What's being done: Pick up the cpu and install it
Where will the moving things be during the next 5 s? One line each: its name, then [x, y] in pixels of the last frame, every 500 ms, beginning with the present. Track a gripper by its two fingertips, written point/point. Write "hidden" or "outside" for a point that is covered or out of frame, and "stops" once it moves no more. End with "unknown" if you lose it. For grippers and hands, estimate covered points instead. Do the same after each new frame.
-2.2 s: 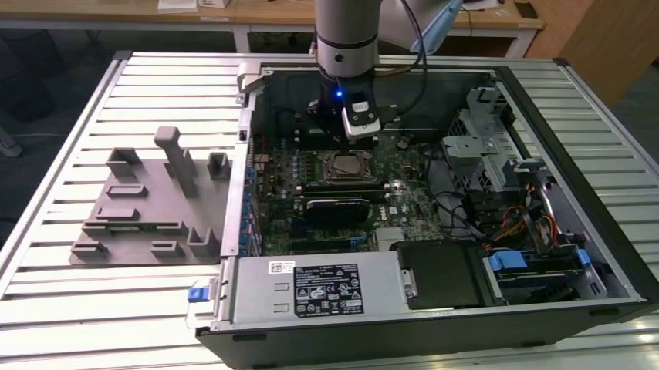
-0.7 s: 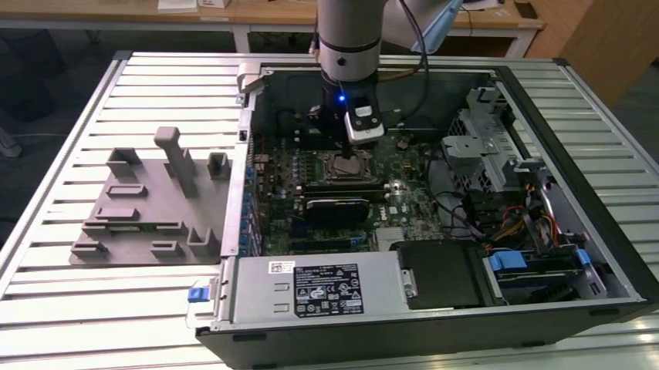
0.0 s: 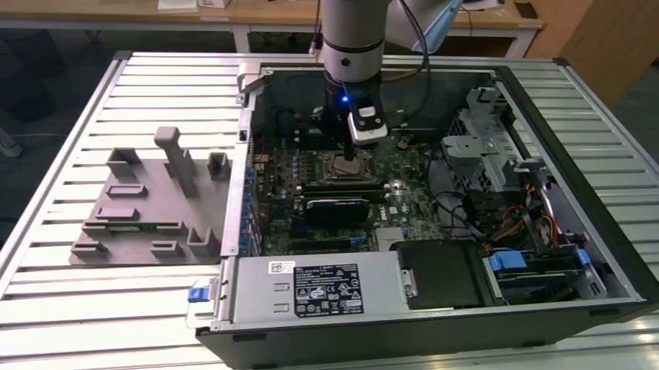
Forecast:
gripper: [349, 161]/[349, 161] [350, 161]/[349, 161] [350, 161]/[349, 161] [350, 162]/[349, 161] [350, 165]/[350, 165] [351, 168]/[350, 168] [351, 166]/[351, 166] [352, 169]/[351, 169] [353, 174]/[352, 174] stops

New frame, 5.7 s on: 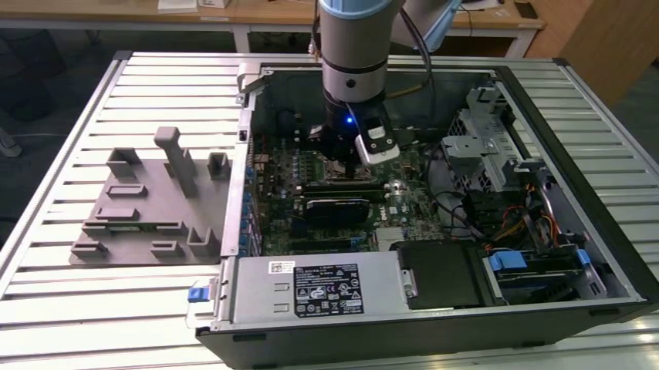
gripper: [350, 178]/[350, 178] [344, 180]/[344, 180] [338, 182]/[338, 182] [335, 183]/[335, 183] [333, 183]/[332, 183] [331, 183]/[330, 183] [329, 182]/[328, 182] stops

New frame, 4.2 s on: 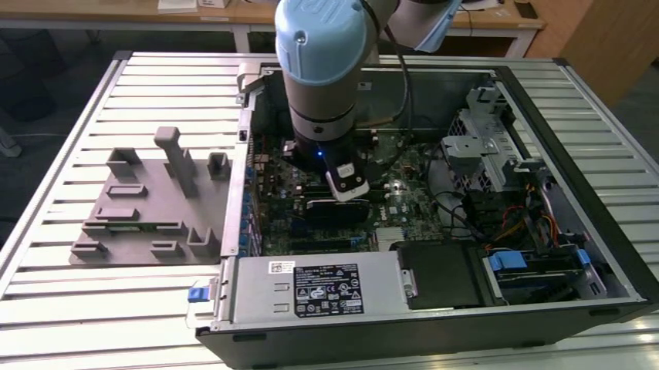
gripper: [326, 182]/[325, 182] [325, 184]/[325, 184] [325, 182]/[324, 182] [324, 183]/[324, 183] [324, 181]/[324, 181] [324, 174]/[324, 174] [325, 173]/[325, 173] [328, 177]/[328, 176] [335, 174]/[335, 174] [341, 170]/[340, 170] [346, 168]/[346, 168]

